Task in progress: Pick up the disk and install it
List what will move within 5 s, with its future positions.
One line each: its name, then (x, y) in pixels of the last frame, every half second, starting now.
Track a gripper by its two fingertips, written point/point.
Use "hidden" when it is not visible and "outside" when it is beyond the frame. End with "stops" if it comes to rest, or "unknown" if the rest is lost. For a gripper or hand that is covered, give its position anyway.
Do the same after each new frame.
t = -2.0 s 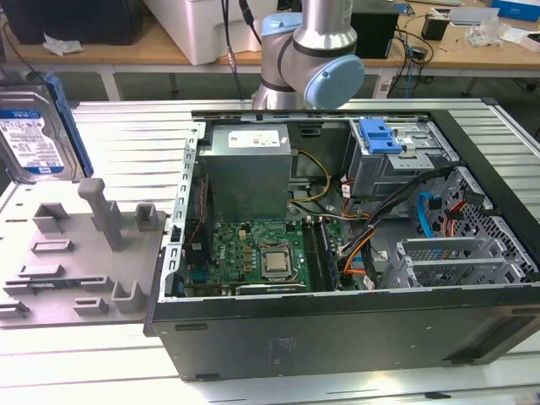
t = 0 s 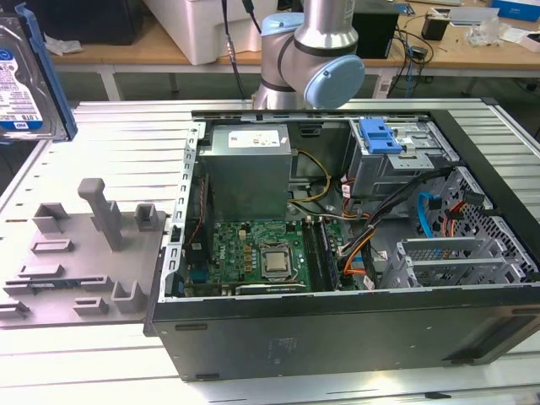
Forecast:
hard disk in blue caddy: (16, 80) (16, 80) (17, 79) (20, 79) (27, 79) (35, 79) (44, 81) (54, 82) (66, 84) (72, 88) (81, 92)
gripper: outside outside outside outside outside outside outside (10, 50)/outside (23, 52)/(11, 61) (28, 56)/(16, 65) (37, 60)/(25, 70)

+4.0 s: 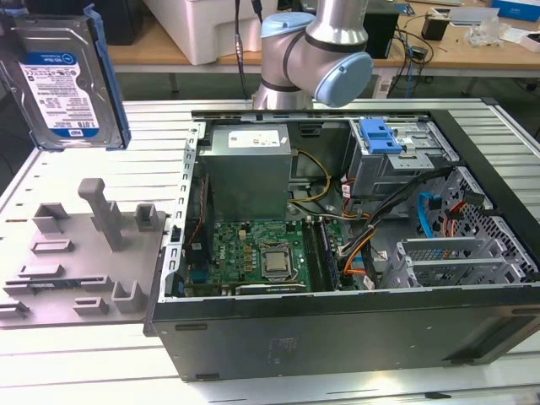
hard disk in blue caddy: (66, 84) (72, 88) (81, 92) (94, 96) (110, 99) (123, 102) (140, 106) (159, 111) (180, 115) (201, 120) (223, 125)
gripper: (23, 52)/(11, 61) (28, 56)/(16, 65) (37, 60)/(25, 70) (56, 64)/(45, 75) (71, 67)/(61, 78) (88, 70)/(78, 81) (104, 73)/(96, 85) (128, 78)/(121, 90) (147, 84)/(141, 96) (166, 88)/(161, 101) (188, 92)/(185, 105)

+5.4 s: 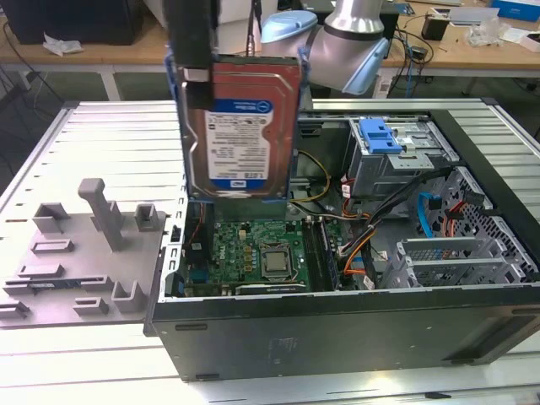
hard disk in blue caddy: (240, 128) (263, 133) (287, 137) (310, 141) (335, 145) (360, 149) (368, 150) (372, 150) stops
gripper: (206, 94)/(204, 108) (230, 98)/(229, 112) (255, 102)/(256, 116) (282, 106)/(285, 120) (304, 108)/(309, 123) (329, 111)/(336, 126) (338, 111)/(345, 127) stops

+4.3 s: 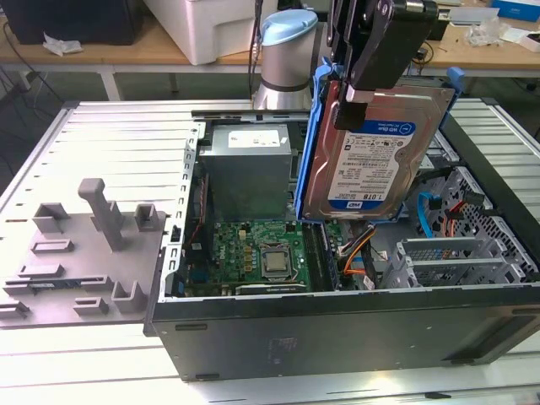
hard disk in blue caddy: (372, 150) (374, 150) (377, 149) (381, 149) stops
gripper: (338, 112)/(345, 127) (338, 112)/(346, 127) (341, 112)/(349, 127) (346, 112)/(354, 128) stops

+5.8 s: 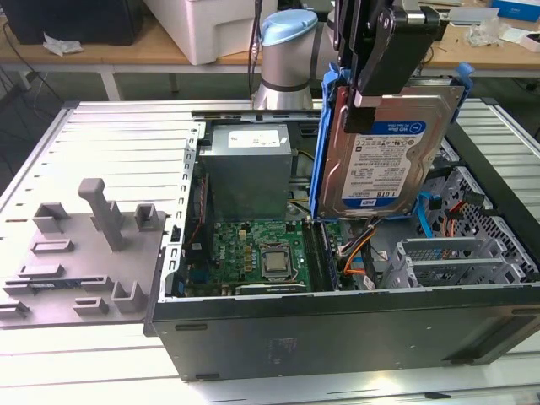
hard disk in blue caddy: (383, 149) (382, 150) (381, 151) (383, 152) (387, 154) (394, 156) (405, 157) (418, 158) (432, 159) (450, 160) (473, 161)
gripper: (347, 114)/(355, 130) (347, 116)/(354, 132) (347, 116)/(355, 133) (348, 117)/(355, 134) (350, 119)/(357, 136) (357, 120)/(365, 138) (373, 121)/(381, 140) (385, 122)/(394, 140) (399, 123)/(408, 141) (416, 124)/(426, 143) (447, 126)/(459, 145)

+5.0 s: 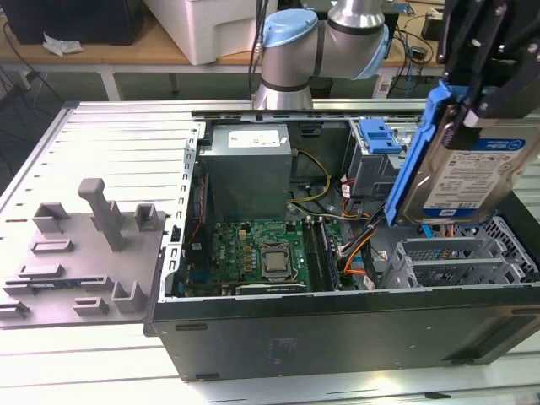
hard disk in blue caddy: (473, 161) (489, 163) (498, 165) (500, 167) (501, 169) (503, 172) (503, 173) (503, 175) stops
gripper: (447, 126)/(459, 145) (463, 127)/(476, 146) (471, 128)/(485, 146) (471, 128)/(485, 146) (472, 129)/(486, 148) (474, 136)/(489, 156) (473, 137)/(488, 157) (472, 138)/(487, 159) (473, 140)/(487, 160) (475, 143)/(490, 164) (475, 144)/(490, 165)

